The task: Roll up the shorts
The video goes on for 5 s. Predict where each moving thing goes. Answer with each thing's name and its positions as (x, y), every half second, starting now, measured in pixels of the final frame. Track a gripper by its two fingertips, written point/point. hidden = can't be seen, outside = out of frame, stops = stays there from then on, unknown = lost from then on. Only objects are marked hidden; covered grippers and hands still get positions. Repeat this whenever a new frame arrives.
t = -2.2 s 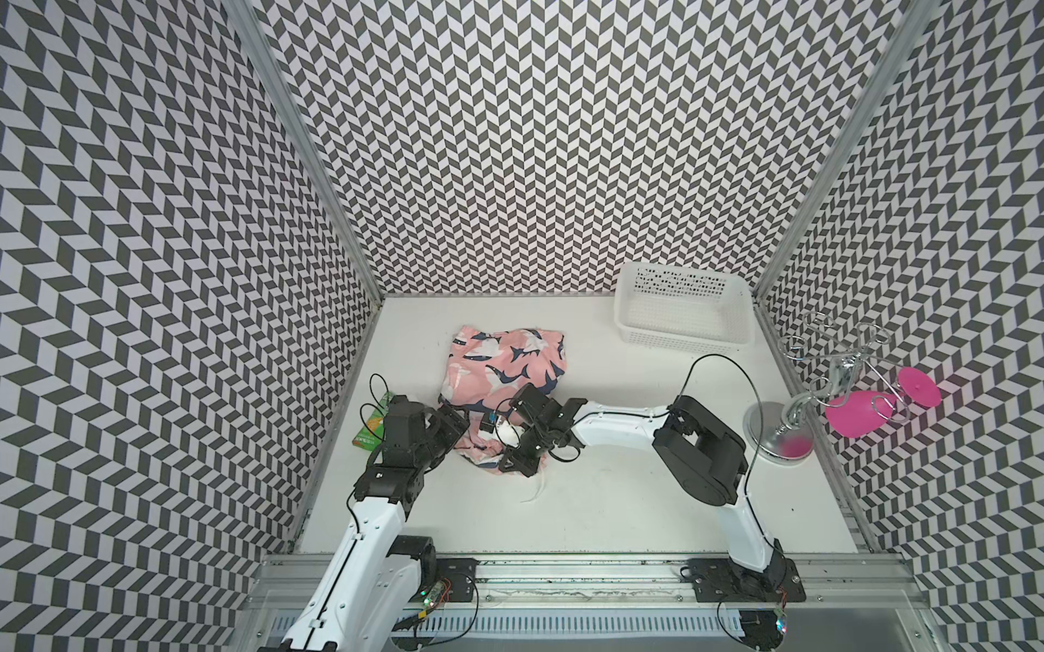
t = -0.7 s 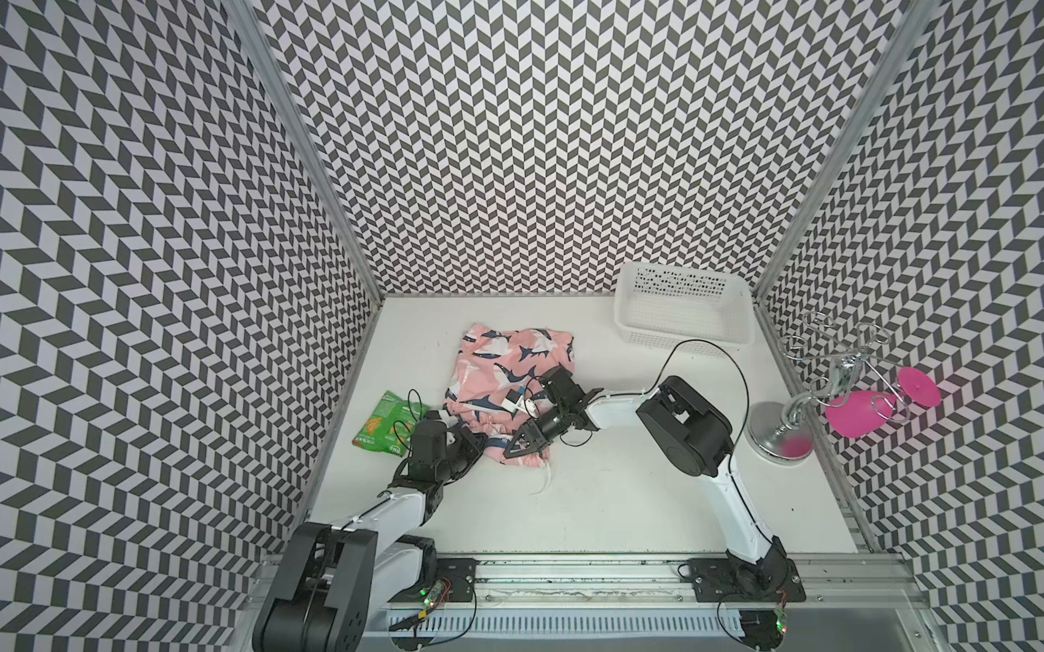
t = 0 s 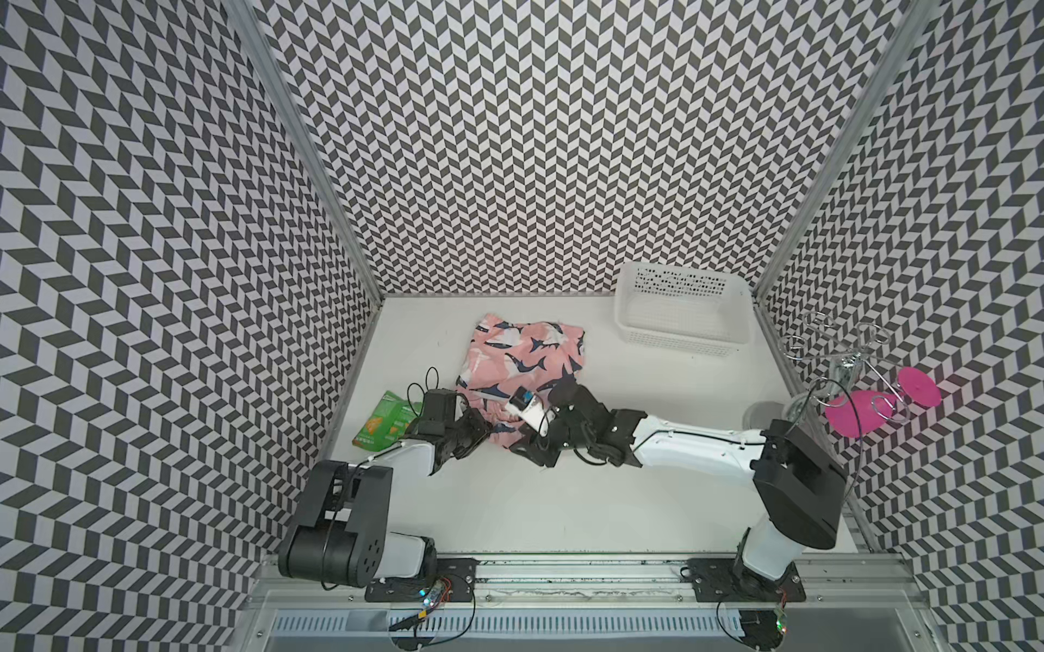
pink patterned shorts: (517, 377) (520, 378) (521, 377) (521, 373) (518, 388) (518, 398) (519, 399) (520, 399) (522, 398) (526, 394) (530, 392)
robot's left gripper: (491, 428)/(492, 427) (490, 428)/(491, 427) (490, 428)/(491, 427) (475, 427)/(490, 411) (450, 419)/(469, 399) (461, 443)/(478, 423) (471, 445)/(488, 428) (476, 445)/(492, 428) (488, 429)/(489, 429) stops
robot's right gripper: (510, 450)/(520, 432) (505, 464)/(514, 437) (511, 461)/(517, 436) (506, 440)/(507, 437) (501, 454)/(502, 452) (510, 459)/(511, 458) (512, 454)/(513, 454) (513, 454)/(513, 454) (513, 451)/(517, 451) (500, 475)/(513, 450) (504, 462)/(515, 439)

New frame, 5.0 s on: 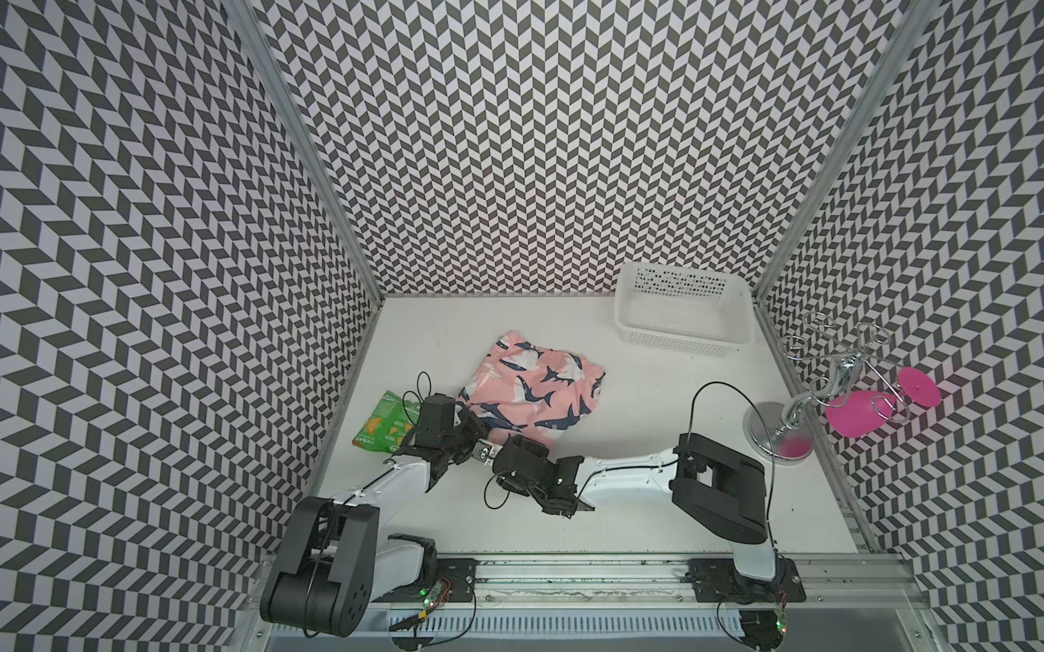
pink patterned shorts: (530, 391) (523, 396) (522, 391) (525, 390) (529, 390) (535, 390) (538, 386) (542, 387) (540, 387) (537, 394) (546, 406)
robot's left gripper: (488, 428)/(489, 427) (465, 428)/(481, 407) (452, 428)/(470, 406) (469, 430)/(485, 410) (476, 423)/(492, 405) (491, 402)/(492, 401) (494, 409)/(495, 408) (495, 413)/(496, 412) (486, 418)/(501, 403) (455, 417)/(474, 395) (484, 422)/(502, 404)
robot's right gripper: (504, 464)/(515, 439) (493, 455)/(494, 452) (512, 440)/(514, 439) (517, 438)/(518, 438) (520, 436)/(521, 436) (522, 432)/(527, 433) (514, 444)/(529, 424) (514, 456)/(526, 428) (515, 443)/(516, 441) (515, 439)/(516, 437) (527, 443)/(528, 443)

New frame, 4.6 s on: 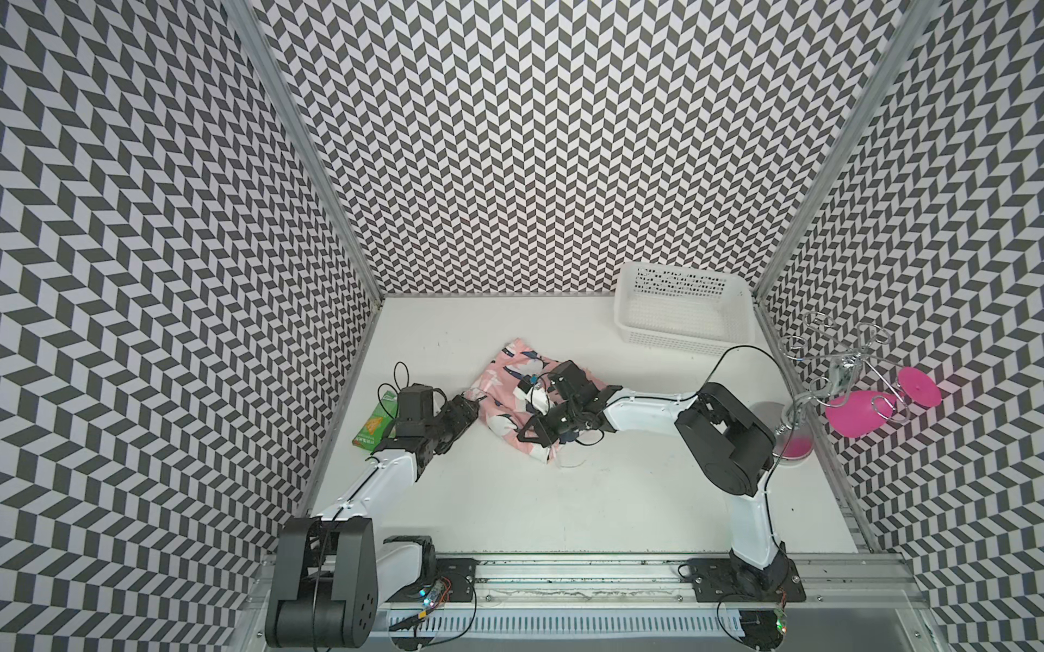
pink patterned shorts: (537, 398) (548, 407) (552, 408) (556, 409) (560, 406) (561, 404) (559, 404) (564, 413) (567, 417) stops
robot's left gripper: (459, 427)/(479, 405) (487, 424)/(506, 406) (505, 421)/(516, 411) (515, 412)/(517, 411) (516, 415)/(518, 414) (516, 416)/(518, 415) (484, 396)/(503, 380) (492, 421)/(511, 405) (514, 418)/(531, 404) (528, 406)/(530, 406) (524, 412)/(526, 411)
robot's right gripper: (518, 439)/(519, 438) (528, 441)/(529, 441) (531, 439)/(532, 439) (532, 431)/(542, 429) (513, 455)/(529, 431) (528, 447)/(539, 428) (530, 432)/(532, 429) (545, 439)/(547, 439) (549, 439)/(550, 440) (548, 434)/(554, 435) (527, 436)/(548, 416)

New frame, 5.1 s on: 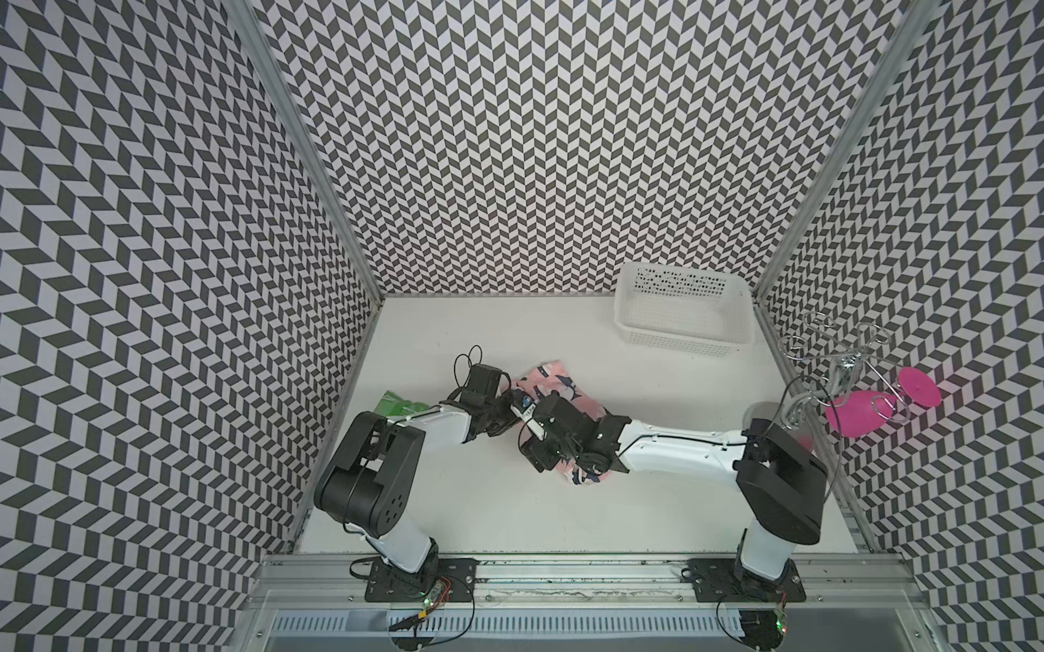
pink patterned shorts: (569, 421) (567, 421) (574, 424) (581, 433) (583, 435) (577, 434) (571, 435) (571, 432) (574, 434) (580, 438) (584, 437)
robot's left gripper: (524, 412)/(525, 411) (523, 413)/(526, 411) (502, 404)/(524, 390) (513, 416)/(533, 402) (540, 413)/(550, 404) (538, 400)/(539, 399) (529, 409)/(531, 408) (519, 410)/(536, 396) (511, 405)/(531, 390) (540, 421)/(562, 409) (559, 409)/(563, 407)
robot's right gripper: (523, 447)/(544, 423) (541, 443)/(545, 438) (554, 434)/(557, 432) (565, 443)/(567, 443) (564, 443)/(565, 444) (554, 424)/(567, 420) (535, 453)/(554, 432) (547, 444)/(550, 441) (560, 440)/(562, 439) (577, 440)/(578, 441) (576, 430)/(581, 434)

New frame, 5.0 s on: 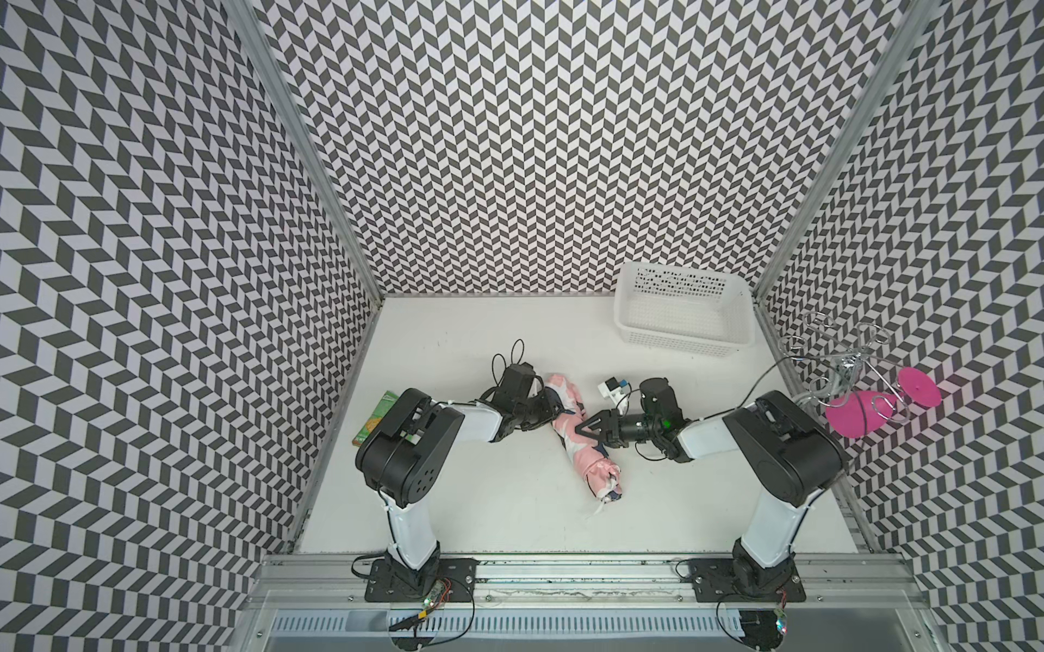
pink patterned shorts: (584, 437) (580, 434) (578, 437) (571, 444) (564, 440) (573, 362) (636, 299) (670, 280) (688, 302) (685, 308) (685, 309)
robot's left gripper: (559, 409)/(563, 407) (551, 407)/(557, 405) (550, 409)/(556, 408) (550, 408)/(555, 407) (526, 396)/(545, 387) (469, 368)/(487, 355) (475, 393)/(491, 379) (476, 409)/(491, 395) (471, 420)/(489, 406) (469, 420)/(487, 407) (455, 406)/(483, 386)
robot's right gripper: (576, 430)/(581, 434) (573, 403)/(588, 404) (561, 405)/(572, 407) (565, 431)/(568, 432) (561, 431)/(561, 432) (572, 356)/(573, 356) (650, 289)/(651, 291) (678, 279)/(678, 282) (696, 299)/(697, 301) (694, 292)/(696, 311) (682, 258)/(692, 281)

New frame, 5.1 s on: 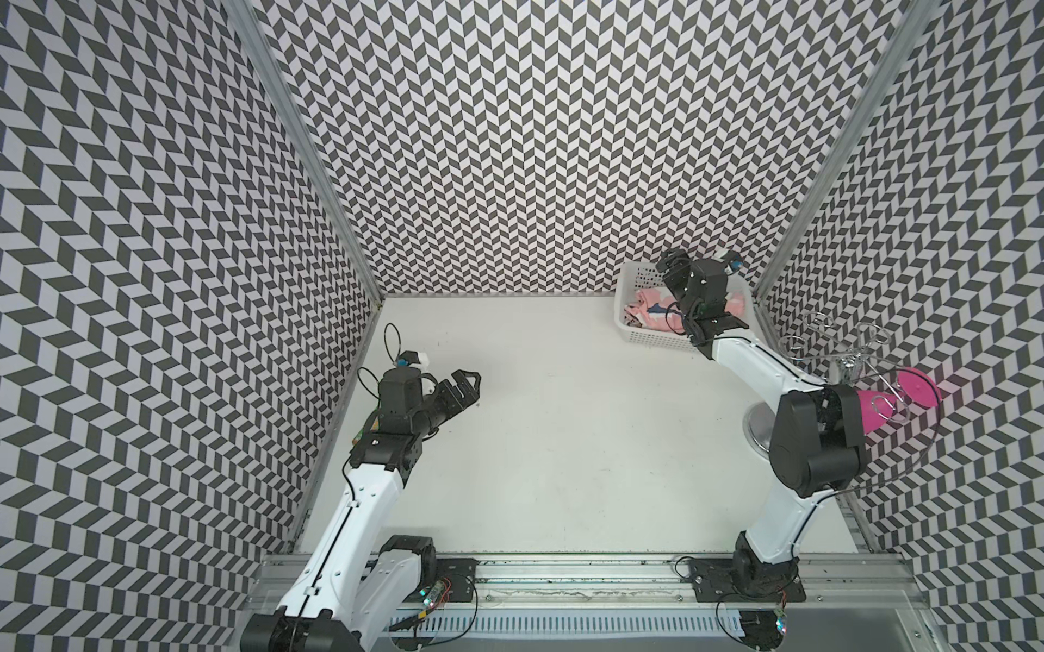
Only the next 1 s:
robot's left gripper: (448, 396)/(478, 376) (399, 373)/(440, 358) (407, 385)/(446, 376)
robot's right gripper: (667, 251)/(686, 279) (664, 348)/(707, 355) (699, 388)/(743, 395)

